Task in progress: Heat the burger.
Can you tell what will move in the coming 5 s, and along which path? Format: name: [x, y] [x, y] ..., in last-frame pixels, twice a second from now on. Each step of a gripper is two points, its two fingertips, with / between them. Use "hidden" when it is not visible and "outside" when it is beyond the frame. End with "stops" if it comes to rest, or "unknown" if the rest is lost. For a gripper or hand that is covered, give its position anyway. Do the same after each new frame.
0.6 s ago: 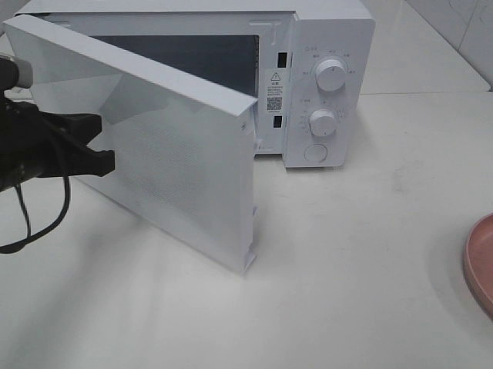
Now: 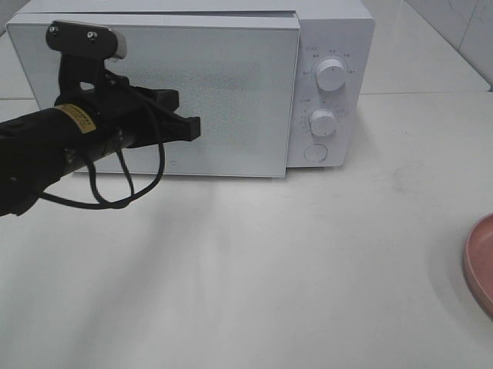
black robot gripper: [198, 128]/[177, 99] [242, 123]/[217, 100] [282, 121]/[252, 102] [285, 116]/[254, 98] [269, 175]/[257, 145] [219, 242]/[220, 196] outside outside outside outside outside

